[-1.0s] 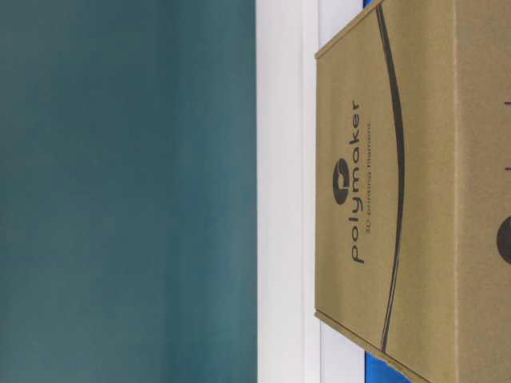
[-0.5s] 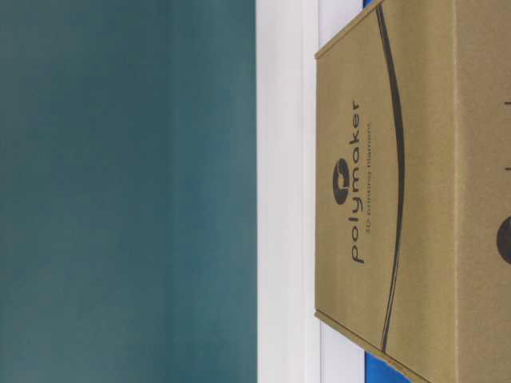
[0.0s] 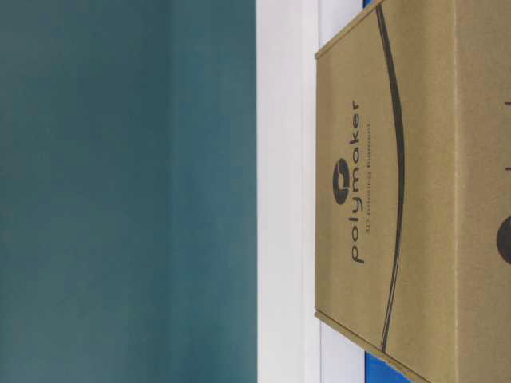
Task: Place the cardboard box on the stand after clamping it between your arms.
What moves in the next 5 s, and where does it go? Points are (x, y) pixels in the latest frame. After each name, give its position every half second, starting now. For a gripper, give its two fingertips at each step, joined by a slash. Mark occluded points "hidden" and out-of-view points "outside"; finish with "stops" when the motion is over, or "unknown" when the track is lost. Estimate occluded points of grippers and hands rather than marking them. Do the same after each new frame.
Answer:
brown Polymaker cardboard box: (427, 190) (427, 190) (427, 190) (427, 190) (427, 190) (426, 192) (417, 191) (357, 188) (263, 185) (169, 181) (180, 178)
left gripper: outside outside outside outside (401, 353)/(410, 364) (401, 346)/(411, 359) (390, 339)/(402, 355) (331, 336)/(343, 355) (241, 335)/(253, 357) (150, 334)/(162, 359) (162, 325)/(173, 355)
right gripper: outside outside outside outside (393, 14)/(402, 2) (395, 28)/(405, 15) (390, 37)/(401, 24) (337, 34)/(348, 19) (251, 30)/(262, 12) (165, 25)/(176, 6) (173, 33)/(184, 9)

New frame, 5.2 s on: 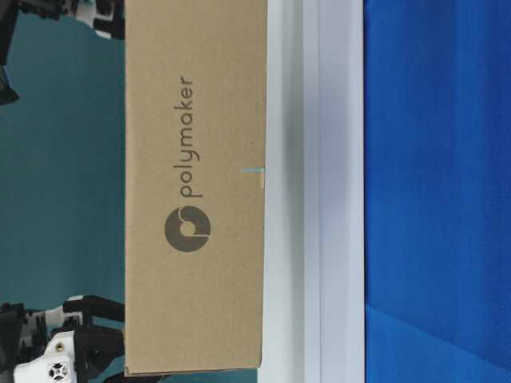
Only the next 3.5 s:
brown Polymaker cardboard box: (200, 177) (213, 171) (216, 167) (225, 169) (234, 170) (243, 172) (255, 172) (251, 168)
left gripper: (182, 321)/(193, 353) (198, 312)/(211, 342) (203, 298)/(216, 318) (208, 293)/(218, 310) (212, 287)/(221, 301) (217, 282)/(224, 292) (221, 279)/(229, 291) (223, 278)/(232, 288)
right gripper: (190, 38)/(201, 12) (202, 48)/(213, 21) (204, 57)/(214, 30) (214, 63)/(224, 39) (223, 69)/(234, 48) (233, 75)/(243, 57) (247, 78)/(263, 57) (239, 72)/(254, 53)

